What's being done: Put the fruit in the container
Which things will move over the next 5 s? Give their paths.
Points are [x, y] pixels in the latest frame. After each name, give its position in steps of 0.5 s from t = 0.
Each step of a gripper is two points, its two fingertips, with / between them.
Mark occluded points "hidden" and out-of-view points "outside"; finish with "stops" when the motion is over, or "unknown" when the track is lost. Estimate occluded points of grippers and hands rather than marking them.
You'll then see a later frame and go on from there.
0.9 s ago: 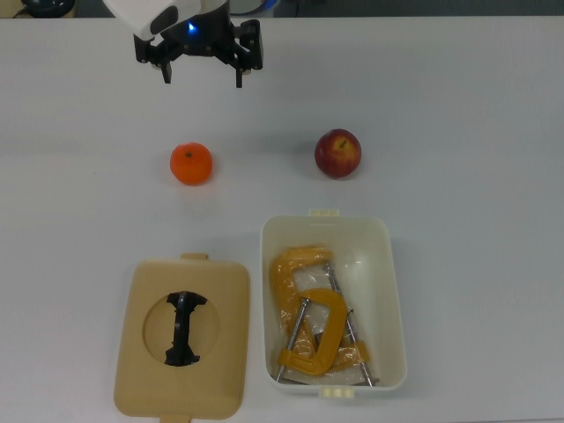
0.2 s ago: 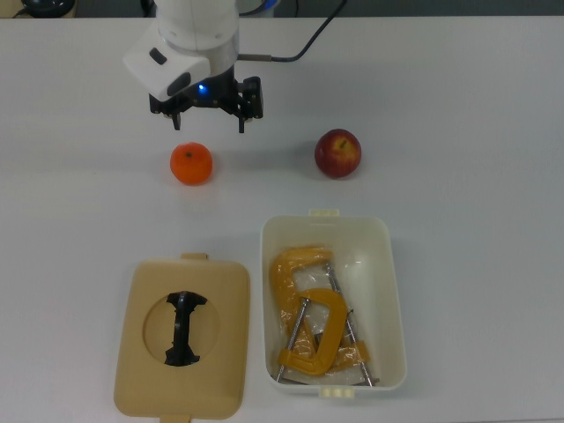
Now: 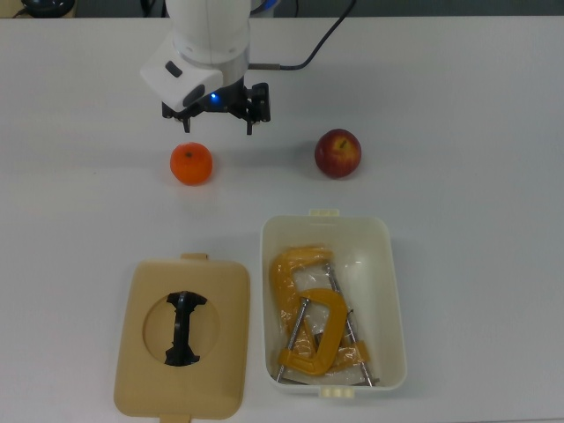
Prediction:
orange: [191, 164] [191, 164] [191, 164] [188, 164] [191, 167] [212, 134] [302, 219] [299, 265] [289, 278] stops
gripper: [190, 129]/[247, 131] [175, 139]/[230, 143] [163, 145]/[215, 150] [165, 150]/[210, 158] [177, 153]/[214, 164] [199, 117]/[244, 129] [289, 199]/[330, 217] [291, 218]/[343, 244] [302, 156]/[357, 170] [323, 146]/[372, 156] [315, 151]/[357, 160]

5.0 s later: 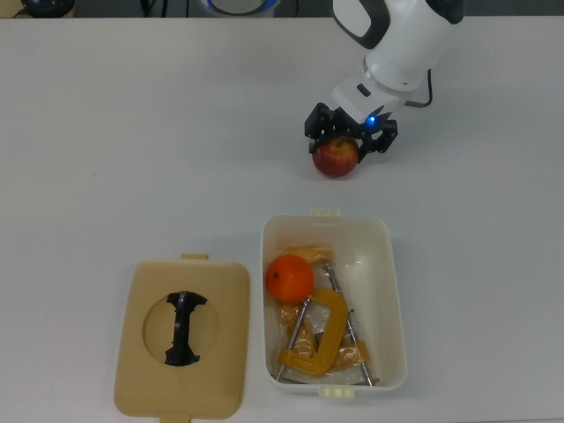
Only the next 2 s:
red apple: [336, 153] [351, 164] [335, 205] [346, 272] [356, 274]
gripper: [315, 151]/[357, 160] [326, 158]/[375, 173] [294, 195]/[346, 219] [288, 222]/[342, 252] [232, 138]/[293, 155]

